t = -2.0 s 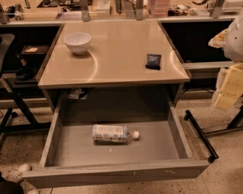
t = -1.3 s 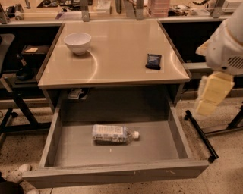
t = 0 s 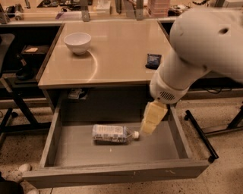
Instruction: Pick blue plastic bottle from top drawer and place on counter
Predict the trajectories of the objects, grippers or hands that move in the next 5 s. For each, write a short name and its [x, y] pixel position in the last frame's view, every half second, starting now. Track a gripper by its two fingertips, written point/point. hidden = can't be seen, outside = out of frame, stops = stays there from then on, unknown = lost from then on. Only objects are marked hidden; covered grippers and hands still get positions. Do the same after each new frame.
clear plastic bottle with blue-white label: [115, 134] [115, 134] [115, 134] [115, 134] [115, 134] [115, 134] [115, 134] [114, 135] [113, 135] [112, 133] [112, 125]
robot gripper with yellow fingers: [144, 136]/[151, 86] [128, 143]/[136, 98] [120, 146]/[129, 104] [115, 148]/[124, 107] [113, 152]/[121, 111] [109, 154]/[118, 114] [107, 156]/[116, 116] [108, 149]/[113, 124] [108, 145]/[112, 127] [108, 142]/[111, 125] [107, 135]/[110, 117]

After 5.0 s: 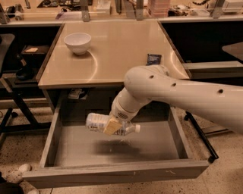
clear plastic bottle with blue-white label: [112, 125] [114, 108] [119, 92] [116, 80] [114, 67] [109, 62] [107, 59] [106, 61] [106, 62] [107, 61] [107, 59]
robot gripper with yellow fingers: [107, 135]/[110, 117] [109, 118]/[112, 100] [114, 102]/[117, 84] [111, 88]/[114, 72] [109, 75]/[111, 59] [106, 69]/[108, 53] [104, 66]/[107, 51] [103, 68]/[106, 53] [103, 69]/[107, 53] [103, 68]/[107, 52] [104, 67]/[107, 52]

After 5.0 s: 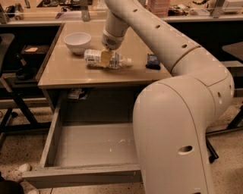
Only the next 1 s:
robot gripper with yellow fingers: [104, 67]/[107, 52] [101, 73]/[108, 45] [100, 73]/[108, 42]

